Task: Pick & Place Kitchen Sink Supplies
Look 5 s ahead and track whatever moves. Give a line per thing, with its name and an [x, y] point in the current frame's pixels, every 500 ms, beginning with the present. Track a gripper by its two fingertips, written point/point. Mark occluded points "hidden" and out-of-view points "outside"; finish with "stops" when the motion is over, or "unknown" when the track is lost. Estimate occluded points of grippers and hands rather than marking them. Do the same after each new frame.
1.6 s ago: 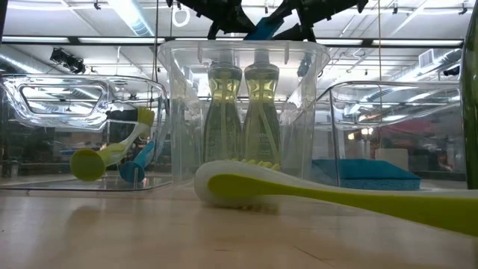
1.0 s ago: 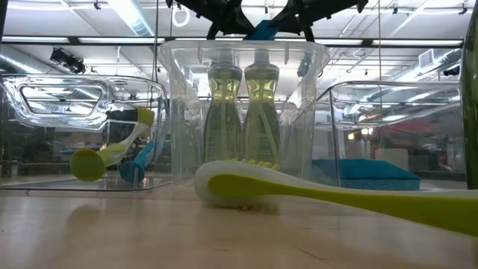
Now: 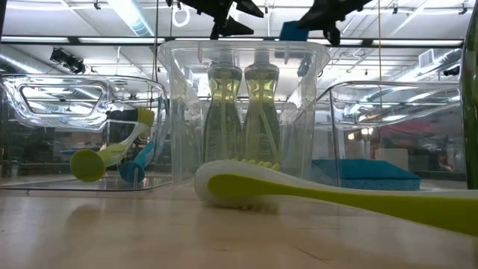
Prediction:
blue sponge: [292, 39] [330, 28] [368, 17] [398, 72] [423, 172] stops
robot's left gripper: [253, 31]/[262, 15] [253, 31]/[262, 16] [253, 31]/[262, 16] [253, 31]/[262, 16] [253, 31]/[262, 16] [229, 8]/outside outside outside outside outside outside
robot's right gripper: [294, 28]/[294, 28] [337, 24]/[337, 25] [362, 9]/[362, 11] outside/[368, 11] outside/[366, 19] outside/[361, 26] outside/[350, 23] outside/[335, 14] outside/[329, 5] outside outside

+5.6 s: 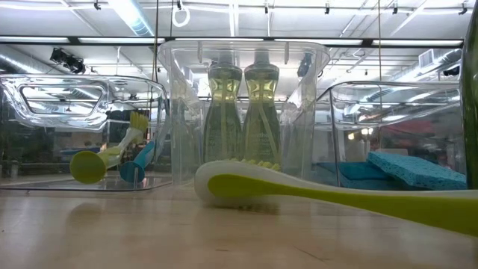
yellow-green dish soap bottle: [472, 120] [472, 120] [472, 120] [472, 120] [470, 111] hidden [435, 56] [355, 21] [292, 16] [278, 37] [274, 64]

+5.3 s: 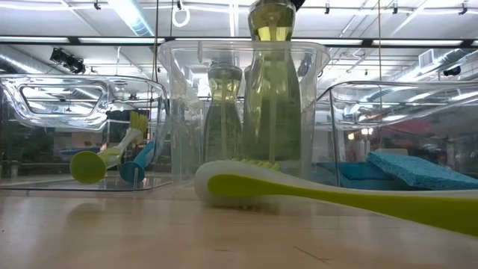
yellow-green dish soap bottle: [272, 79] [270, 96] [272, 102] stops
robot's right gripper: outside/[268, 4] [268, 10]/[264, 19] [271, 4]/[263, 23] outside/[266, 11] outside outside outside outside/[470, 9] outside/[425, 129] [388, 219]/[379, 208] [389, 226]/[383, 219]

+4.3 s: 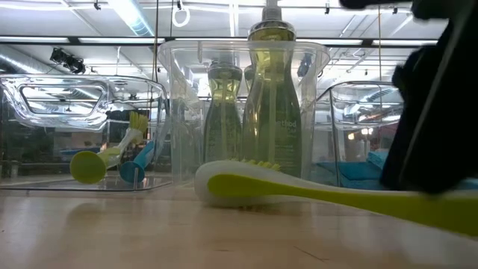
green and white dish brush: [340, 197] [340, 197] [317, 200] [309, 186] hidden hidden hidden hidden hidden hidden hidden
robot's right gripper: [415, 189]/[391, 188] [376, 219]/[373, 211] [398, 229]/[395, 227] [388, 222]/[387, 222] [344, 103]/[345, 107] outside outside outside outside outside outside

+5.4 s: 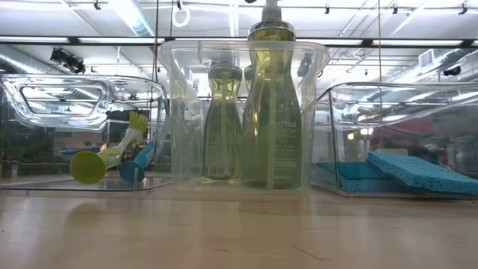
green and white dish brush: [250, 1] [235, 6] [187, 7] [154, 12] [129, 20] [138, 38] [134, 55] [123, 58] [114, 62] [92, 88] [96, 96]
robot's left gripper: outside outside outside outside outside [166, 28]/[168, 23] [149, 54]/[152, 50] [136, 48]/[137, 44] [132, 51]/[133, 48] [112, 70]/[111, 66] [118, 82]/[118, 78]

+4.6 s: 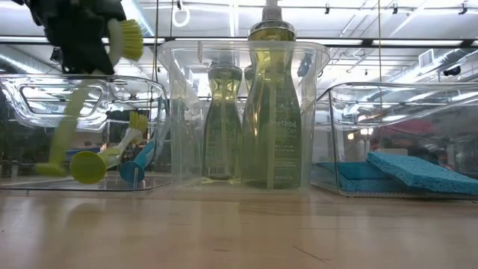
green and white dish brush: [87, 93] [98, 97] [96, 108] [93, 121] [90, 133] [88, 140] stops
robot's left gripper: [112, 77]/[112, 73] [119, 84]/[119, 79] [119, 93]/[121, 75] [107, 99]/[107, 81] [108, 91]/[113, 76] [122, 26]/outside outside outside outside outside outside

